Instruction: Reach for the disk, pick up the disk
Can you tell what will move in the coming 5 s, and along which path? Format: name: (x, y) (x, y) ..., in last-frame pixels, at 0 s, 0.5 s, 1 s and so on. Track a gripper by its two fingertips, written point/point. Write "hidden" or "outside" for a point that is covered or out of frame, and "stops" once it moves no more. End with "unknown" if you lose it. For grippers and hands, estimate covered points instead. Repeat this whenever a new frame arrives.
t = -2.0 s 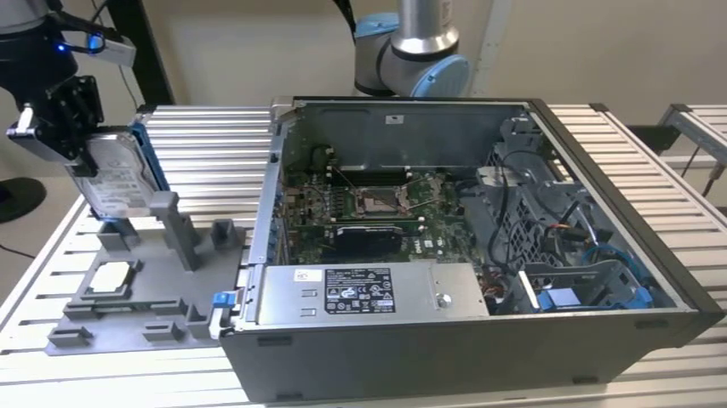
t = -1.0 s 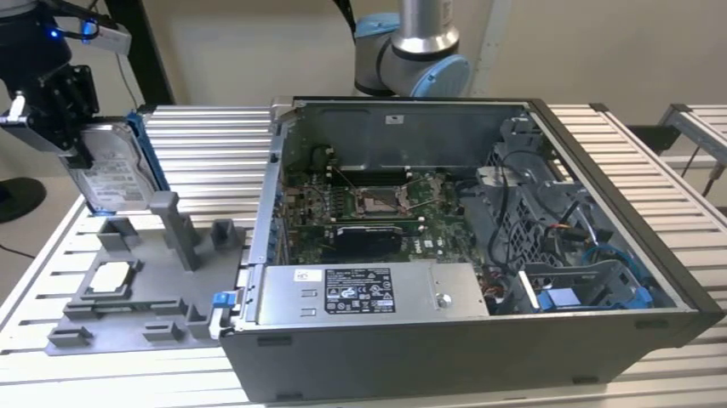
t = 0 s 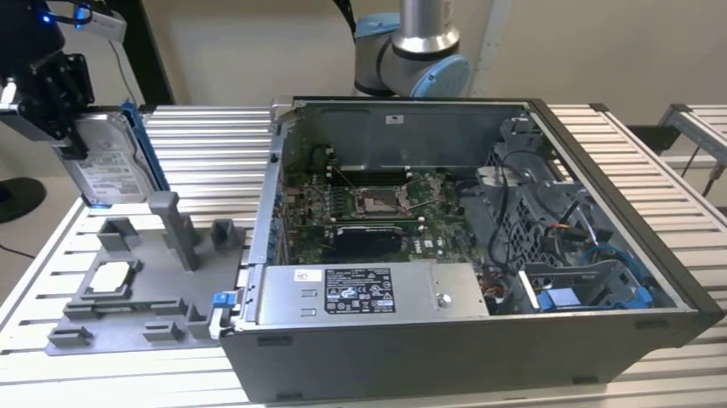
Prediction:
hard disk in blue caddy: (109, 156) (105, 149) (100, 140) (94, 128) (89, 117) (83, 106) (78, 96) (74, 87) (70, 78) (68, 74) (66, 71)
black robot gripper: (75, 158)/(81, 151) (70, 149)/(76, 142) (64, 140)/(70, 133) (57, 128)/(63, 122) (51, 117)/(57, 111) (44, 106)/(50, 101) (37, 96)/(44, 91) (31, 86)/(38, 81) (25, 77)/(32, 73) (22, 73)/(29, 68) (20, 70)/(27, 66)

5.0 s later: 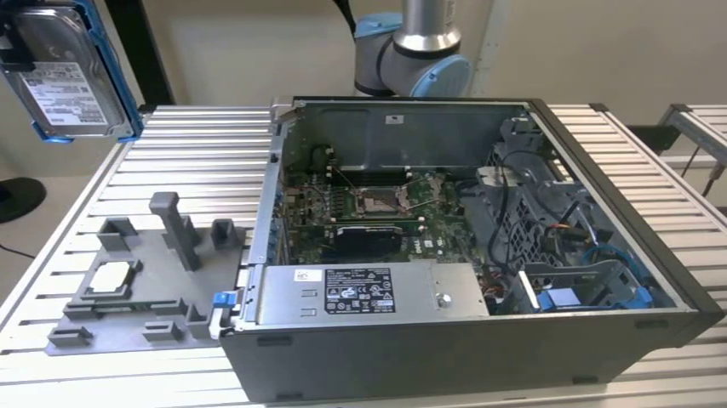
hard disk in blue caddy: (66, 71) (66, 71) (66, 71) (66, 69) (66, 67) (66, 65) (67, 63) (74, 63) (81, 63) (89, 63) (95, 63)
black robot gripper: (20, 70)/(27, 66) (20, 70)/(27, 66) (20, 69)/(27, 65) (20, 67)/(27, 63) (20, 65)/(27, 61) (20, 63)/(27, 58) (22, 61)/(28, 57) (29, 61)/(36, 57) (37, 61)/(44, 57) (45, 61)/(51, 57) (52, 61)/(59, 57)

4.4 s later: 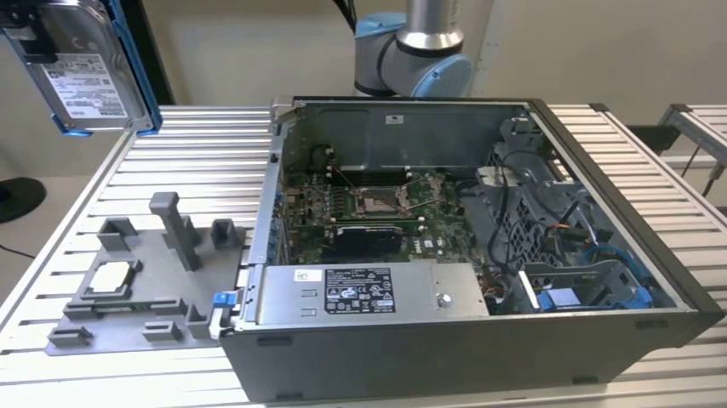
hard disk in blue caddy: (87, 63) (94, 63) (101, 63) (107, 63) (115, 63) (123, 63) (128, 63) (134, 63) (140, 63) (147, 63) (154, 63)
black robot gripper: (43, 61)/(50, 57) (51, 61)/(57, 57) (58, 61)/(65, 57) (66, 61)/(72, 57) (74, 61)/(80, 57) (83, 61)/(89, 57) (89, 61)/(94, 57) (94, 61)/(100, 57) (101, 61)/(107, 57) (109, 61)/(114, 57) (117, 61)/(121, 57)

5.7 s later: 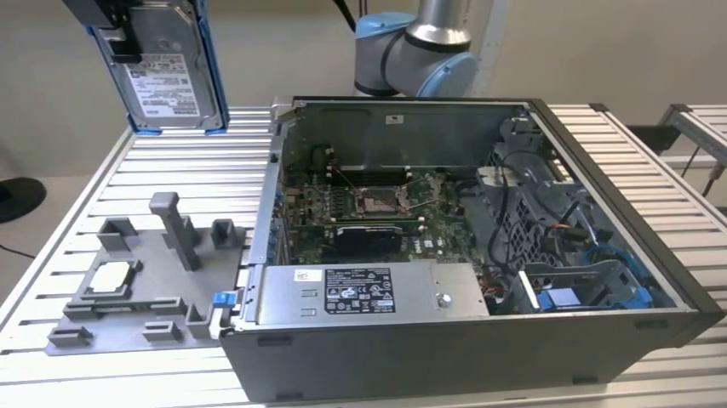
hard disk in blue caddy: (164, 63) (171, 63) (177, 63) (187, 63) (198, 62) (211, 62) (218, 62) (228, 62) (242, 62) (254, 62) (266, 62)
black robot gripper: (127, 61)/(132, 57) (134, 61)/(139, 57) (141, 61)/(145, 57) (152, 61)/(157, 57) (165, 61)/(169, 57) (178, 61)/(182, 57) (185, 61)/(189, 57) (196, 61)/(200, 57) (212, 61)/(216, 57) (225, 61)/(228, 57) (238, 61)/(240, 57)

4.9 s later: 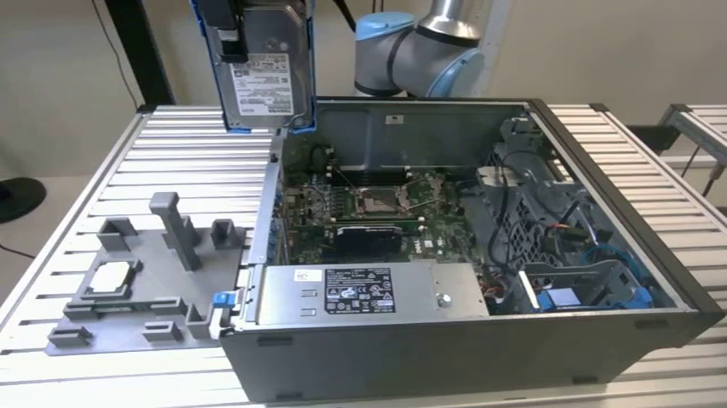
hard disk in blue caddy: (264, 62) (277, 62) (286, 62) (295, 62) (307, 62) (320, 62) (331, 62) (340, 62) (350, 62) (361, 62) (375, 62)
black robot gripper: (235, 61)/(237, 57) (249, 61)/(251, 57) (259, 61)/(262, 57) (270, 61)/(273, 57) (282, 61)/(284, 57) (296, 61)/(297, 57) (307, 61)/(308, 57) (316, 61)/(317, 57) (326, 61)/(327, 57) (338, 61)/(339, 57) (352, 61)/(352, 57)

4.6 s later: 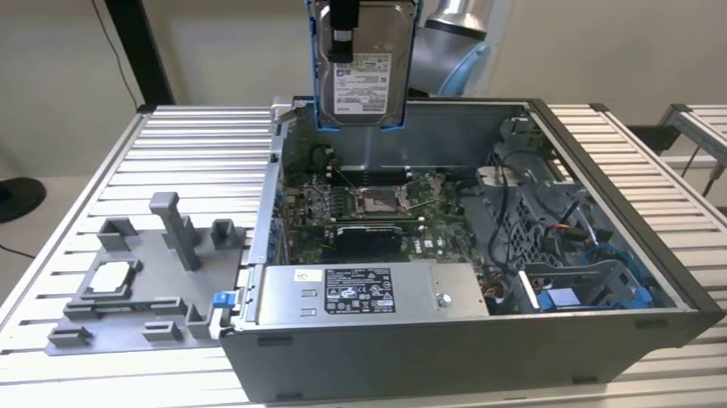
hard disk in blue caddy: (363, 62) (377, 62) (391, 62) (405, 62) (419, 62) (434, 62) (448, 62) (459, 62) (470, 62) (481, 62) (489, 62)
black robot gripper: (341, 61)/(341, 57) (355, 61)/(355, 57) (370, 61)/(369, 57) (384, 61)/(383, 57) (399, 61)/(398, 57) (414, 61)/(413, 57) (428, 61)/(427, 57) (440, 61)/(438, 57) (452, 61)/(450, 57) (463, 61)/(461, 57) (471, 61)/(469, 57)

